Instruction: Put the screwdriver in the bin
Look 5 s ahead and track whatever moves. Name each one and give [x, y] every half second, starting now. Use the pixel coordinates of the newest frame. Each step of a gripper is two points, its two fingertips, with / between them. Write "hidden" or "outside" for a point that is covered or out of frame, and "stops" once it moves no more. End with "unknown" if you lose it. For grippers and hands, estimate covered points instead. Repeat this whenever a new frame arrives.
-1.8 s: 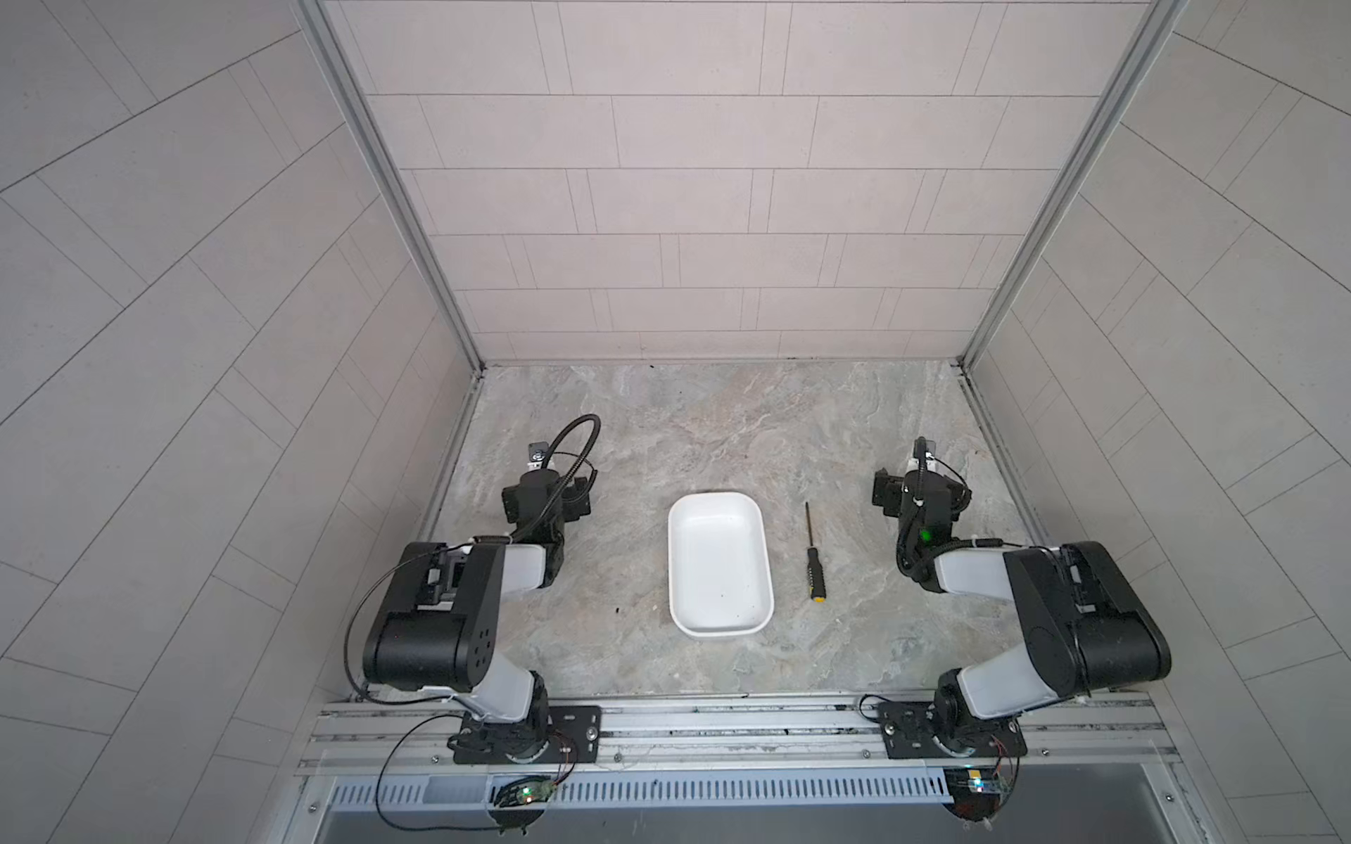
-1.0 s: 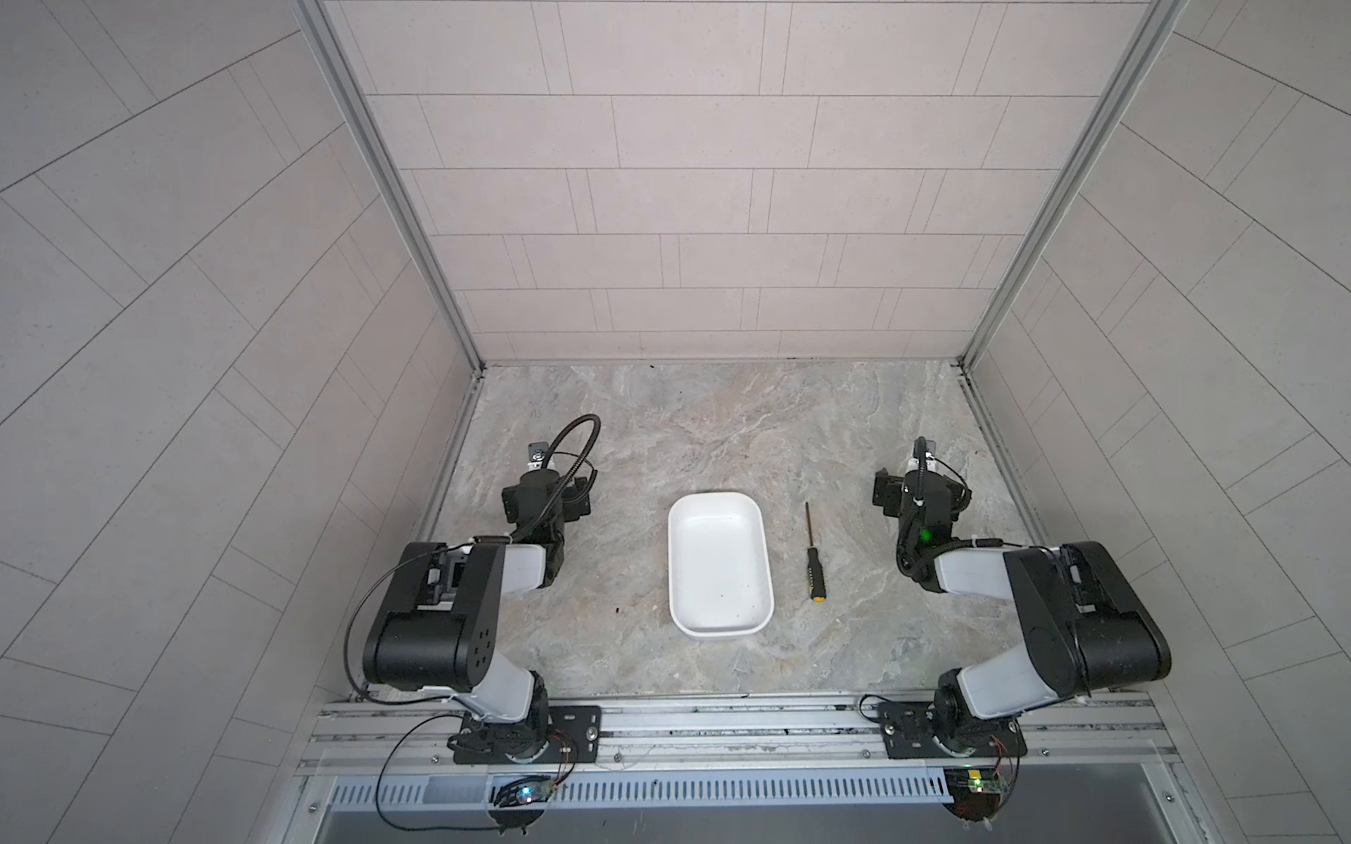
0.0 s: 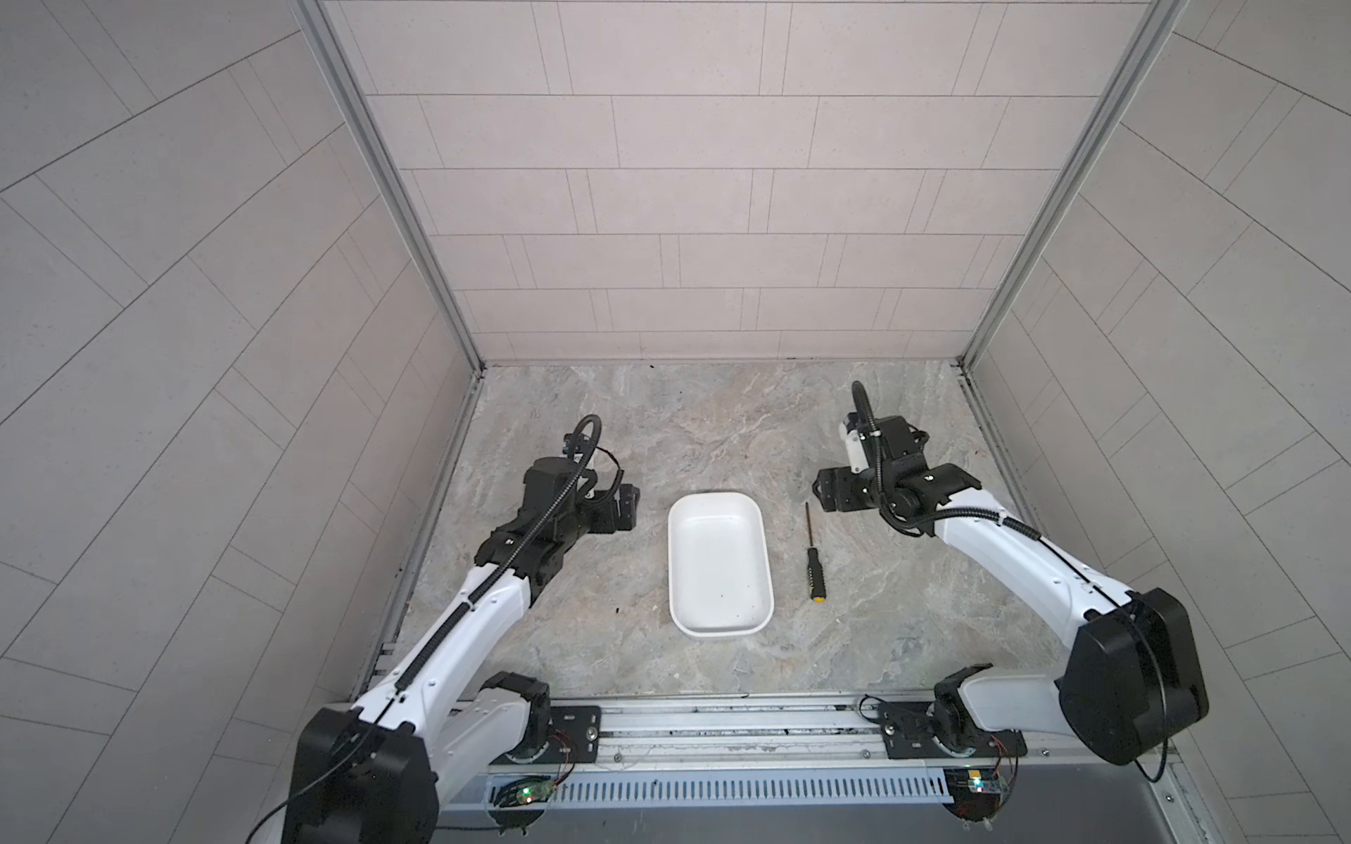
black screwdriver with yellow end: [815, 563] [815, 563] [815, 563] [815, 562] [815, 557] [813, 520] [778, 523] [737, 548] [722, 569] [717, 582] [713, 584]
left gripper: [638, 490]/[631, 525] [648, 532]/[638, 572] [647, 540]/[636, 580] stops
right gripper: [815, 483]/[830, 509] [808, 557]/[830, 576] [805, 569]/[827, 580] [807, 575]/[825, 577] [811, 570]/[825, 568] [806, 535]/[823, 535] [769, 542]/[786, 542] [729, 568]/[747, 568] [715, 587]/[731, 586] [711, 597]/[725, 595] [707, 599]/[726, 597]

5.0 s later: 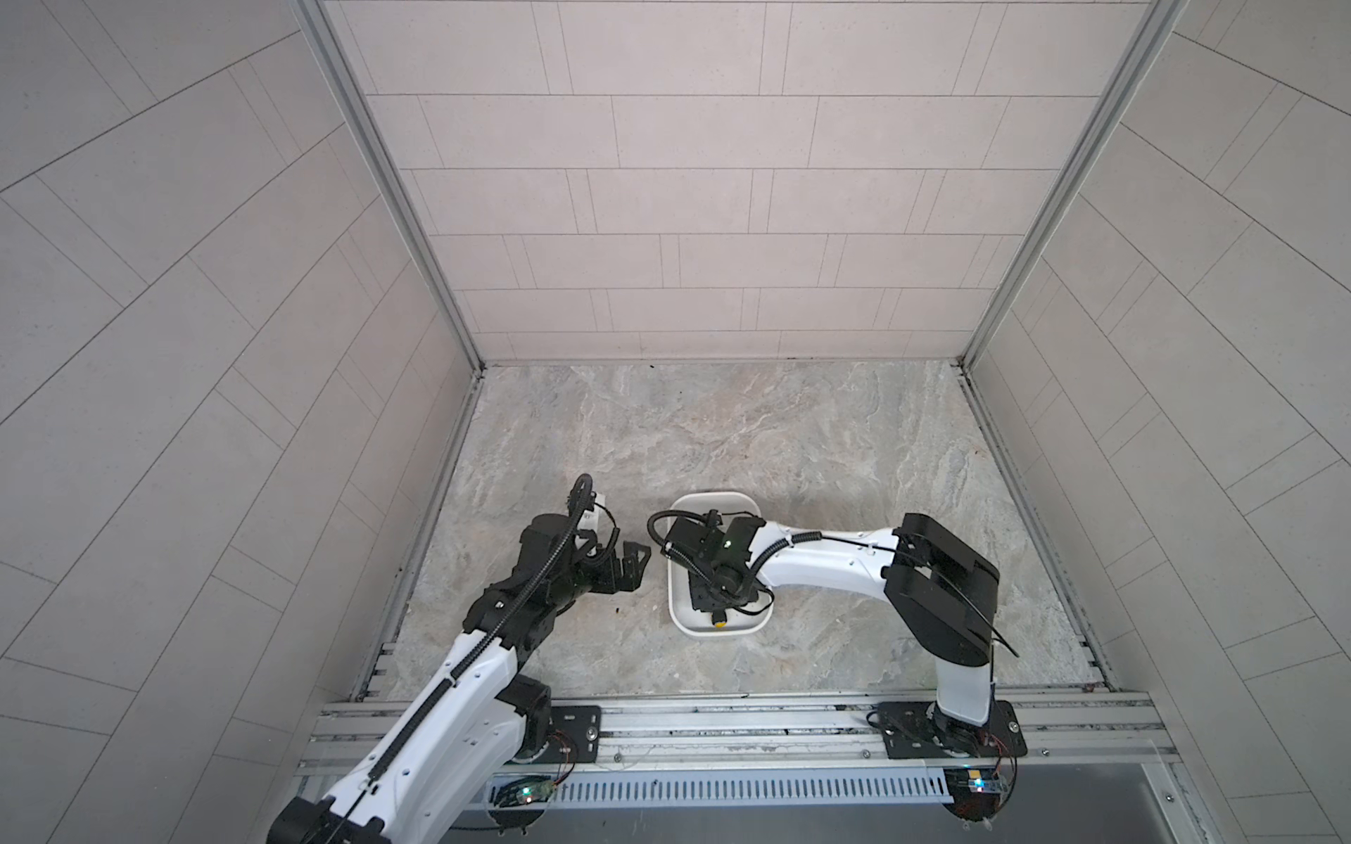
left gripper: [650, 549]/[640, 584] [650, 549]/[640, 584] [641, 534]/[632, 573] [629, 502]/[618, 541] [605, 488]/[597, 525] [592, 480]/[586, 518] stops
right gripper: [707, 599]/[726, 597] [701, 593]/[730, 589] [749, 517]/[773, 533] [856, 472]/[867, 503] [886, 477]/[891, 511] [892, 484]/[895, 519] [886, 483]/[891, 518] stops

